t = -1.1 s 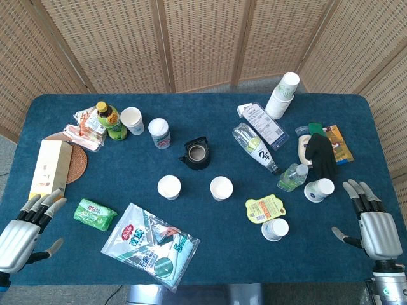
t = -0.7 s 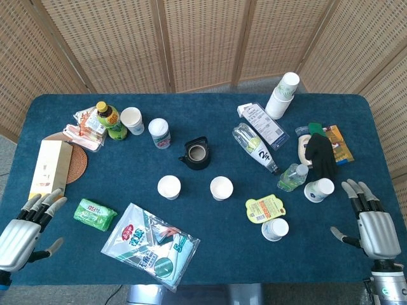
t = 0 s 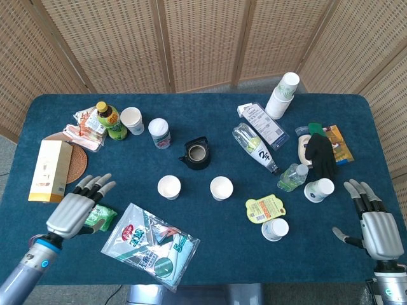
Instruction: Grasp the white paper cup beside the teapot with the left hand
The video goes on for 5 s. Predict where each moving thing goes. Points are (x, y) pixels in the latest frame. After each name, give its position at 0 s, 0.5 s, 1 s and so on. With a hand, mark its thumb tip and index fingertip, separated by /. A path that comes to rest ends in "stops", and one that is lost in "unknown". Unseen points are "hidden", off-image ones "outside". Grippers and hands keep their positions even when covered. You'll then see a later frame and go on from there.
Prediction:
white paper cup: (169, 187) (169, 187) (169, 187) (169, 187) (170, 188) (167, 187) (156, 184) (151, 181) (149, 171) hidden hidden
left robot hand: (103, 221)/(115, 183) (133, 211)/(150, 176) (156, 204)/(173, 171) (163, 200)/(178, 171) (165, 199)/(175, 175) (161, 199)/(169, 174) (149, 196)/(155, 169) (140, 196)/(150, 163) (144, 190)/(157, 158) (157, 180)/(168, 154) (161, 173)/(168, 152)
right robot hand: (333, 229)/(345, 183) (336, 228)/(349, 182) (337, 227)/(351, 182) (338, 227)/(353, 181) (338, 227)/(354, 181) (337, 227)/(352, 181) (335, 227)/(349, 182) (334, 228)/(348, 182) (334, 228)/(347, 182) (336, 227)/(351, 182) (337, 227)/(352, 182)

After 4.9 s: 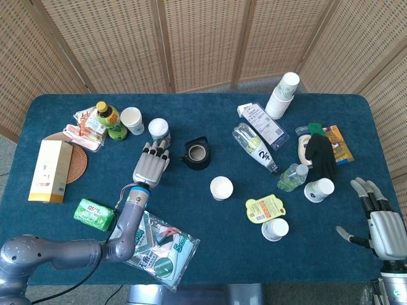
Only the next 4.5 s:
white paper cup: hidden (155, 163) hidden (162, 179) (163, 182) (162, 187) stops
left robot hand: (161, 173)/(168, 151) (164, 172)/(172, 154) (164, 175)/(172, 157) (166, 187)/(169, 164) (165, 192)/(168, 168) (161, 198)/(166, 170) (144, 200)/(149, 165) (106, 212)/(114, 172) (62, 228)/(65, 187) (46, 233)/(44, 191)
right robot hand: (336, 227)/(352, 182) (338, 227)/(354, 180) (338, 227)/(354, 180) (335, 228)/(349, 183) (333, 229)/(346, 184) (332, 230)/(344, 184) (331, 230)/(343, 184) (329, 231)/(341, 185) (330, 230)/(341, 184) (332, 229)/(344, 183)

